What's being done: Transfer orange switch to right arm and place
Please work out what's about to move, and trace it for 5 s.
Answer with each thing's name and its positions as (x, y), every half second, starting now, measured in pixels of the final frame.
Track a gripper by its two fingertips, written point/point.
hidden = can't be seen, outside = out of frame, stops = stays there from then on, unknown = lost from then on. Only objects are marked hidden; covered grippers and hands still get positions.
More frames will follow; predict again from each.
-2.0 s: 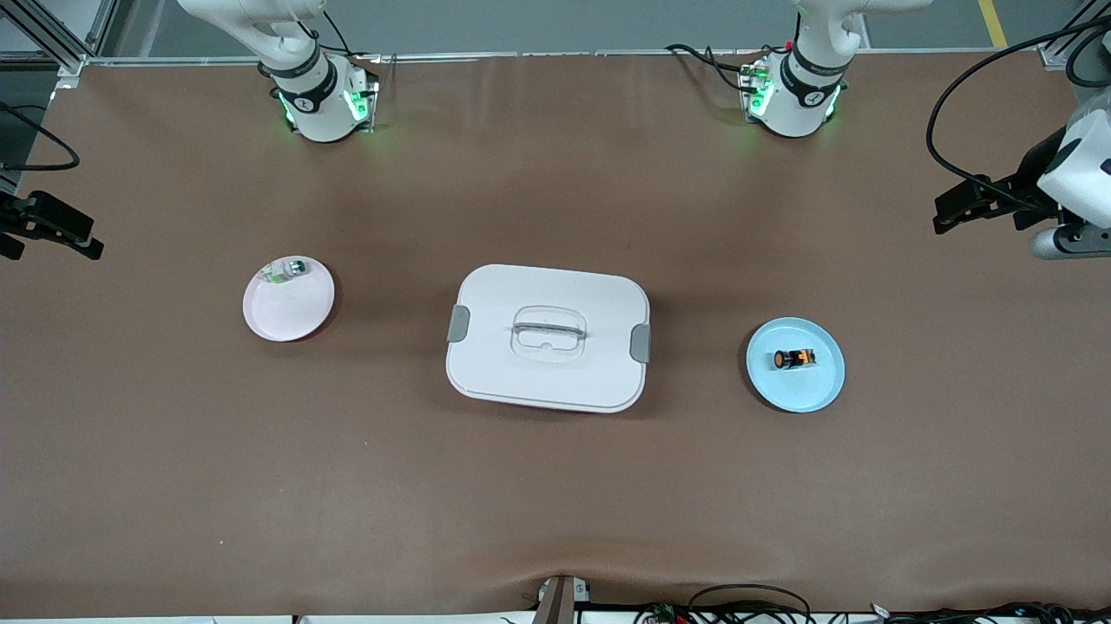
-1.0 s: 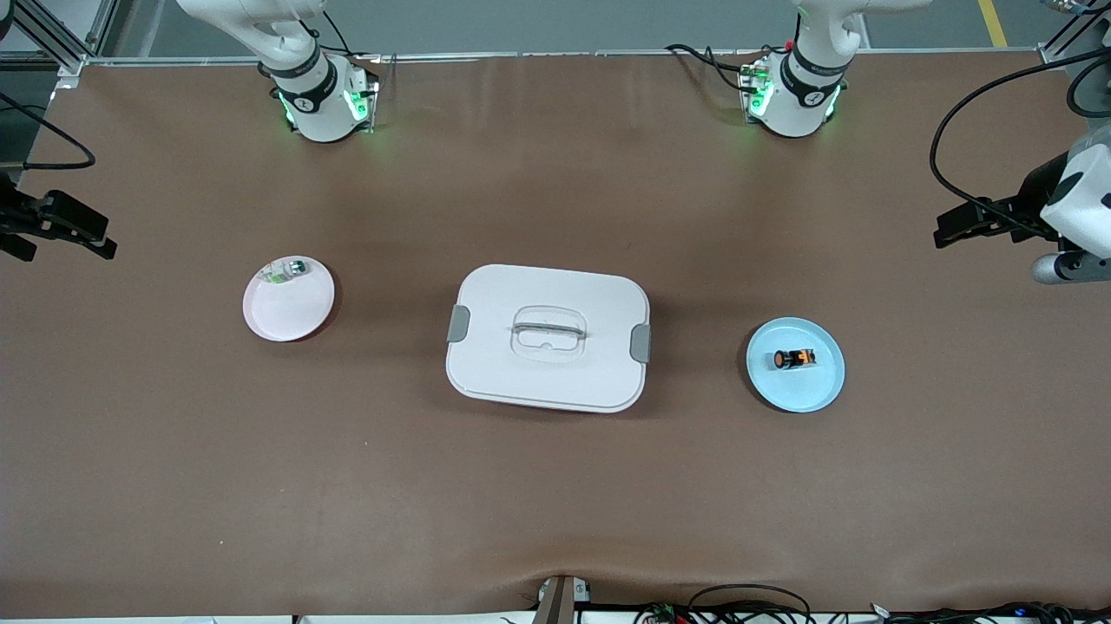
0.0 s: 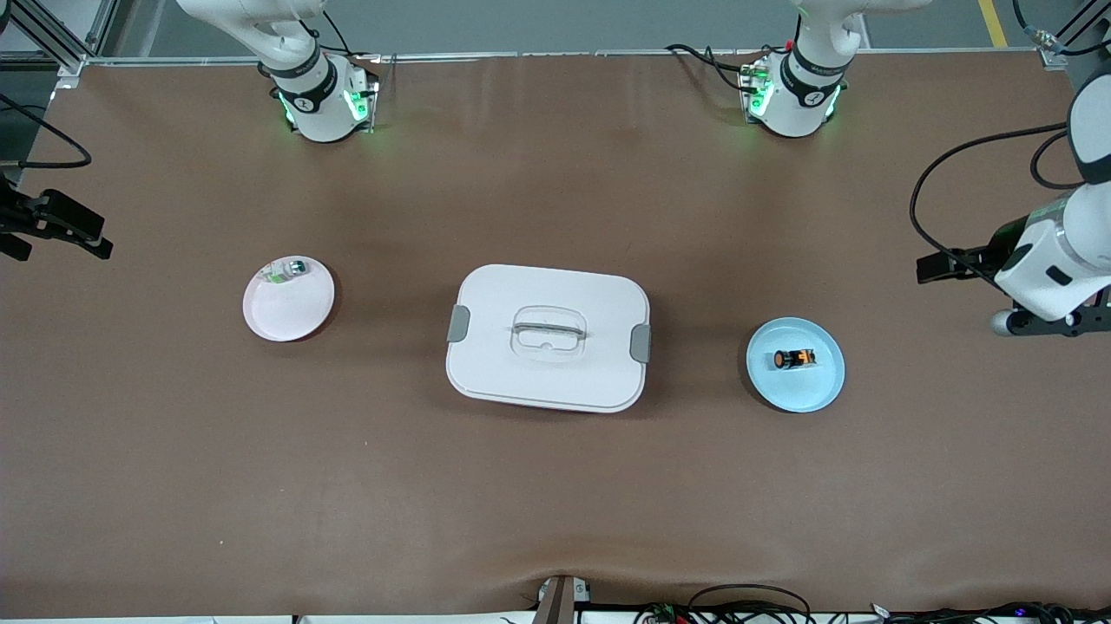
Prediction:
robot's left gripper: (922, 275)/(990, 271) (895, 307)/(956, 302) (867, 317)/(924, 312) (849, 323)/(904, 318) (829, 335)/(880, 330) (820, 338)/(869, 334) (794, 345)/(842, 343) (781, 360)/(826, 358) (776, 358)/(820, 355) stops

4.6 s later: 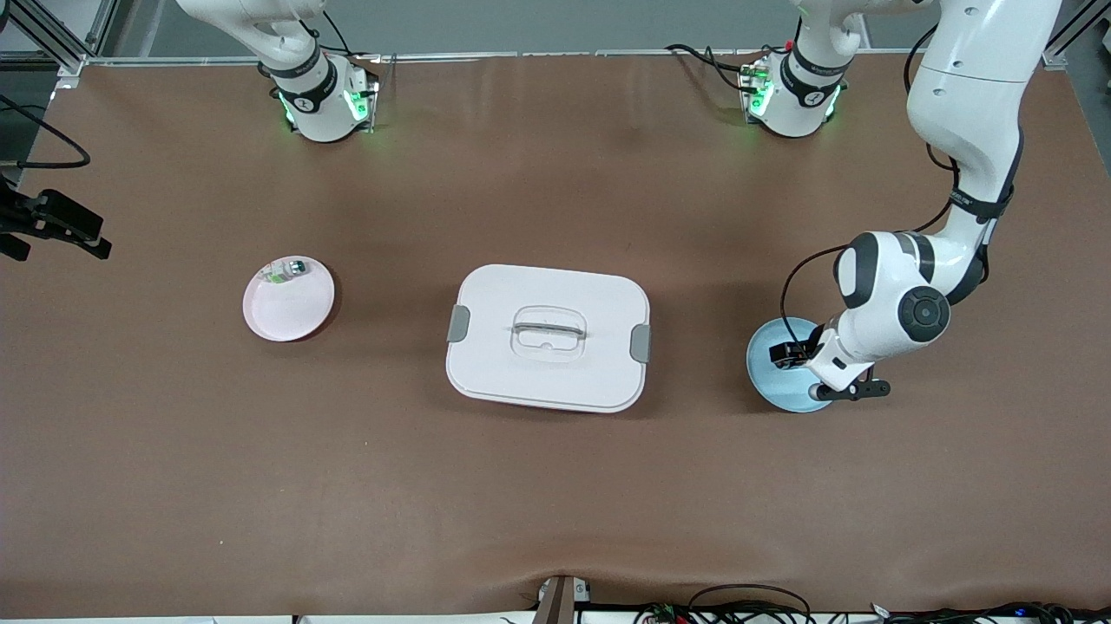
orange and black switch: (795, 359) (795, 362) (794, 365) (772, 355) (750, 345) (691, 324) (592, 291) (508, 265) (466, 252) (454, 244) (453, 243)
robot's left gripper: (776, 358)/(819, 355) (779, 359)/(811, 357) (782, 371)/(815, 368) (783, 373)/(816, 366) (753, 355)/(787, 341) (682, 328)/(712, 304) (597, 295)/(623, 264) (480, 279)/(501, 246) (452, 273)/(468, 237) (442, 263)/(459, 228) (439, 263)/(455, 227)
robot's right gripper: (29, 253)/(105, 252) (29, 253)/(105, 252) (35, 255)/(111, 252) (38, 255)/(113, 253) (89, 247)/(161, 244) (218, 219)/(288, 218) (309, 194)/(375, 191) (373, 216)/(425, 212) (389, 218)/(429, 212) (388, 235)/(429, 220) (398, 233)/(436, 218)

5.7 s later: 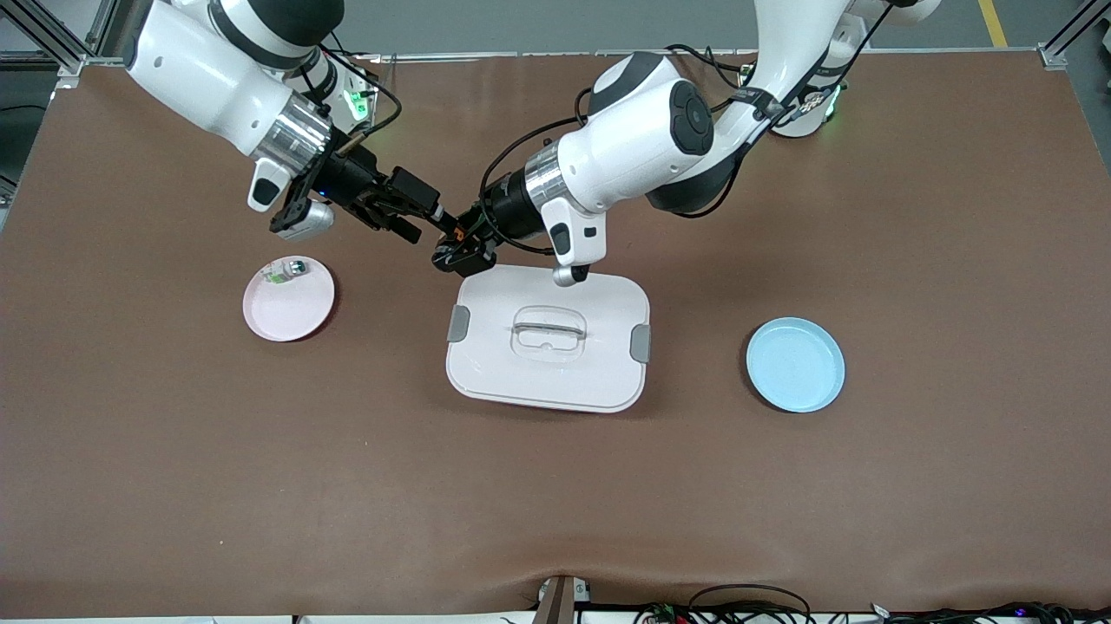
orange and black switch: (451, 241) (451, 241) (451, 241) (451, 241) (451, 241) (449, 241) (404, 240) (300, 241) (207, 248) (202, 267) (234, 274)
robot's left gripper: (438, 263)/(454, 227) (438, 263)/(454, 227) (437, 263)/(454, 227) (437, 263)/(454, 227) (438, 263)/(455, 227) (439, 267)/(459, 223) (535, 320)/(549, 268) (687, 371)/(712, 328) (749, 371)/(787, 333) (785, 346)/(833, 312) (805, 318)/(863, 291)
robot's right gripper: (420, 237)/(454, 229) (433, 239)/(469, 231) (442, 244)/(472, 238) (449, 247)/(473, 242) (454, 249)/(472, 244) (455, 247)/(473, 242) (413, 233)/(433, 226) (284, 242)/(307, 227) (184, 257)/(204, 235) (181, 282)/(196, 260) (220, 289)/(233, 269)

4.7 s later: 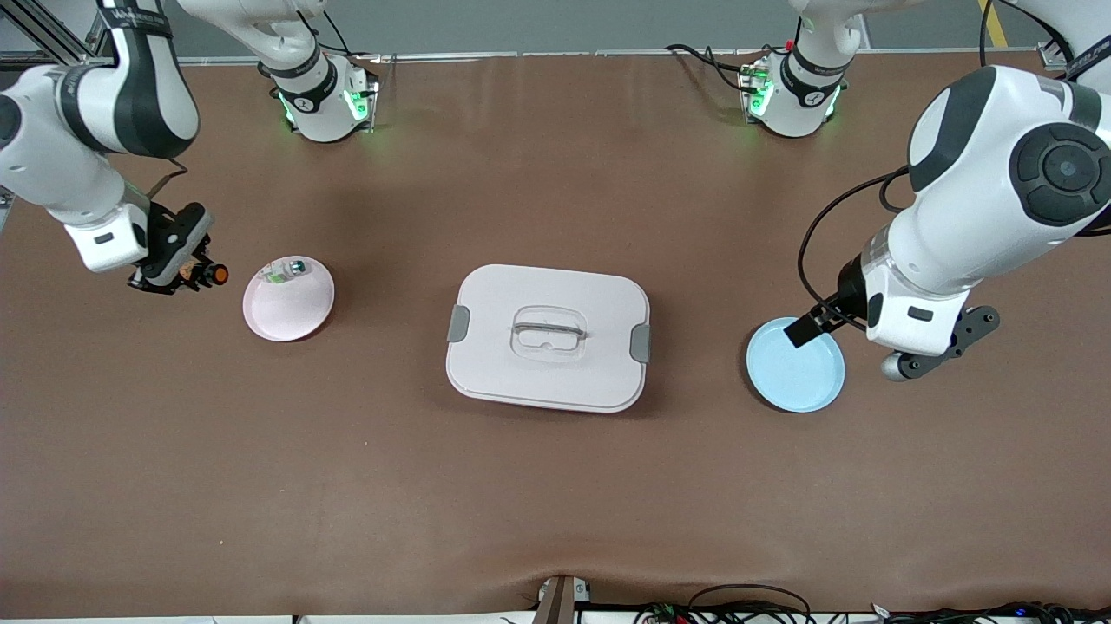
orange and black switch: (208, 274) (247, 274) (263, 291) (277, 302) (281, 307) stops
robot's left gripper: (793, 337)/(845, 306) (814, 317)/(874, 292) (857, 320)/(920, 300) (897, 295)/(970, 283) (926, 274)/(999, 268) (937, 264)/(1011, 260) (930, 235)/(1007, 233) (932, 234)/(1007, 231) (936, 231)/(1012, 228) (929, 228)/(1005, 226) (926, 226)/(1002, 225)
robot's right gripper: (193, 287)/(207, 266) (232, 288)/(244, 268) (249, 306)/(260, 287) (266, 314)/(275, 295) (275, 320)/(284, 302) (274, 324)/(286, 301) (258, 343)/(279, 304) (235, 346)/(258, 306) (231, 332)/(265, 301) (234, 319)/(278, 309) (220, 317)/(265, 320)

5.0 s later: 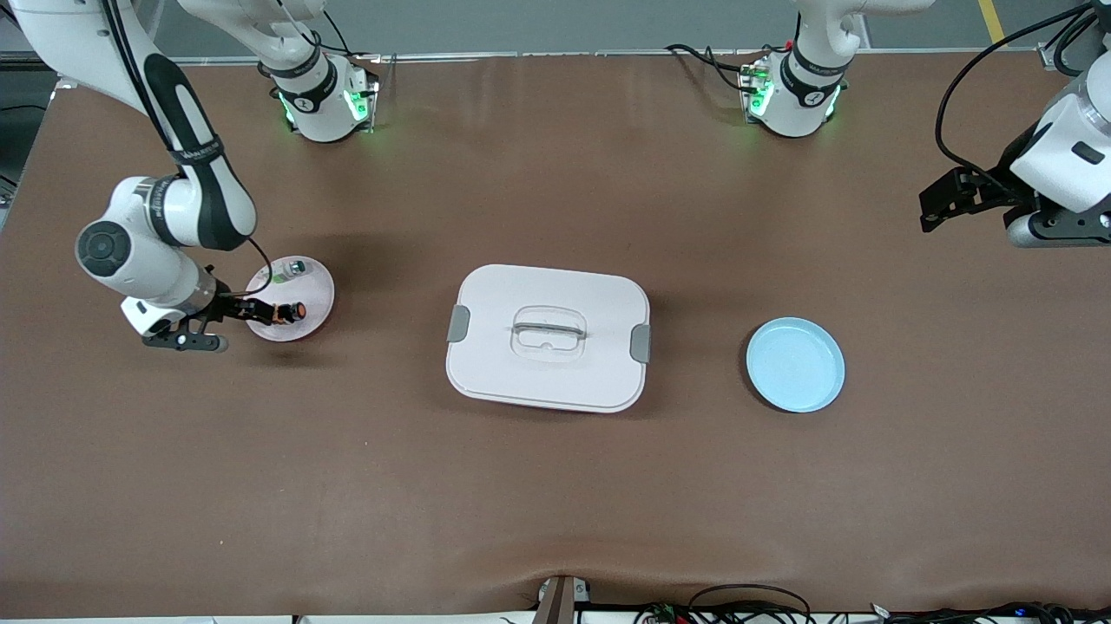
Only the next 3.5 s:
robot's right gripper: (219, 317)/(264, 320) (161, 305)/(215, 309) (121, 301)/(181, 306) (71, 269)/(139, 274) (36, 232)/(106, 239) (9, 215)/(85, 221) (4, 233)/(78, 240) (1, 232)/(75, 239)

